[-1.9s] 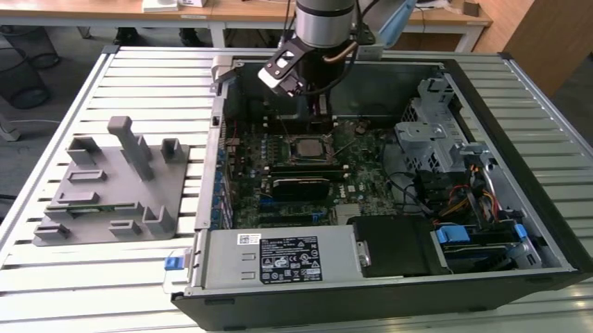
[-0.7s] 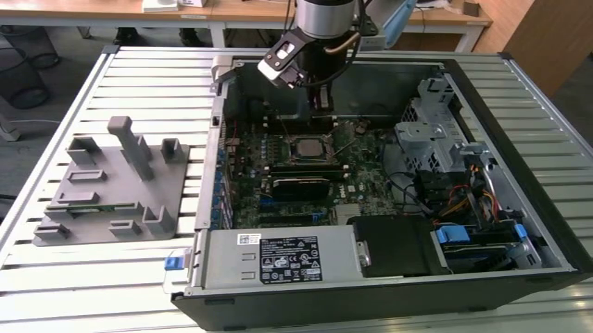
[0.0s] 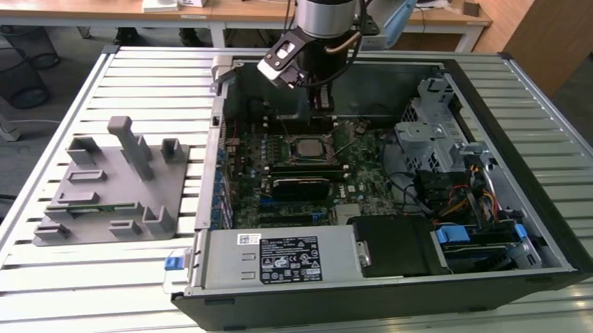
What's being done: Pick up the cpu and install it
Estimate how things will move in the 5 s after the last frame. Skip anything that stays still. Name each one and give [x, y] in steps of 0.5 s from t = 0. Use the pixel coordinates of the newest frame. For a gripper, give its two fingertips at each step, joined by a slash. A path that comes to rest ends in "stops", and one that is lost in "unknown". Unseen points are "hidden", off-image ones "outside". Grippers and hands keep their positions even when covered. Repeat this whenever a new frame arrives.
gripper: [315, 134]/[315, 134] [316, 130]/[316, 130] [318, 130]/[318, 130] [323, 130]/[323, 129] [324, 131]/[324, 130] [325, 134]/[325, 133] [328, 135]/[328, 135] [330, 136]/[330, 136] [333, 136]/[333, 136] [336, 136]/[336, 136] [340, 136]/[340, 136]

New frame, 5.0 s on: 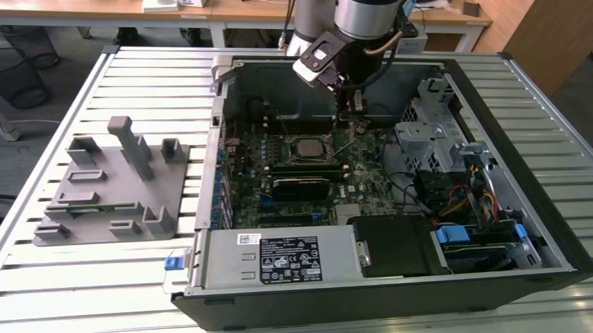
gripper: [340, 136]/[340, 136] [343, 134]/[343, 134] [347, 132]/[347, 132] [351, 132]/[351, 132] [353, 132]/[353, 132] [356, 132]/[356, 132] [357, 132]/[357, 132] [360, 133]/[360, 133] [362, 134]/[362, 133] stops

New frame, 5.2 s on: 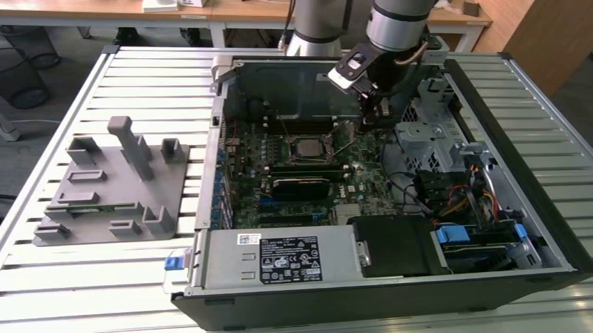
metal CPU socket lever: [344, 148] [344, 148] [343, 148] [341, 148] [336, 145] [330, 143] [325, 143] [321, 144] [318, 146] [317, 148] [315, 150]
gripper: [363, 137]/[363, 137] [363, 139]/[362, 139] [361, 140]/[361, 140] [356, 140]/[356, 140] [348, 140]/[348, 140] [337, 141]/[337, 140] [325, 141]/[325, 141] [314, 141]/[314, 141] [310, 143]/[310, 143] [306, 146]/[306, 146] [302, 149]/[302, 149]

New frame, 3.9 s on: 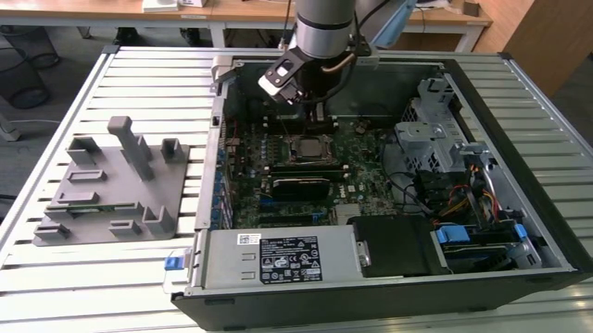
gripper: [310, 143]/[310, 142] [307, 145]/[307, 145] [303, 149]/[303, 148] [300, 152]/[300, 151] [300, 155]/[300, 154] [300, 157]/[299, 156] [300, 156]/[300, 156] [300, 154]/[300, 153] [302, 153]/[302, 152] [307, 152]/[307, 152] [307, 152]/[307, 152]

